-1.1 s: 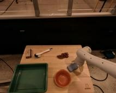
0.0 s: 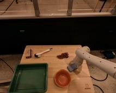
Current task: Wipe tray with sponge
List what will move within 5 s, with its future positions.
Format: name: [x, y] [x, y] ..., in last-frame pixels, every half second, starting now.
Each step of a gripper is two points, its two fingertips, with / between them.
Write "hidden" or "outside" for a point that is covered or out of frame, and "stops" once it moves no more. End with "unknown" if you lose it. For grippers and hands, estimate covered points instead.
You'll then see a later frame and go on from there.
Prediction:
blue sponge: [72, 67] [72, 68] [72, 68] [71, 68] [71, 69] [71, 69] [70, 70] [70, 70] [70, 70] stops
robot gripper: [78, 72]/[70, 63] [77, 73]/[69, 64] [76, 73]/[69, 65] [75, 73]/[69, 65] [75, 73]/[68, 66] [74, 74]/[68, 67] [73, 74]/[68, 68] [72, 74]/[67, 68] [72, 75]/[67, 69] stops

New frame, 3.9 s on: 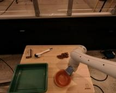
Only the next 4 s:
blue sponge: [70, 70] [69, 70] [69, 70] [69, 70] [68, 70] [68, 70] [67, 70] stops
robot gripper: [72, 75]/[67, 69] [71, 75]/[67, 69] [71, 75]/[66, 69] [71, 74]/[66, 69] [70, 74]/[65, 69] [70, 74]/[65, 69] [70, 74]/[65, 68] stops

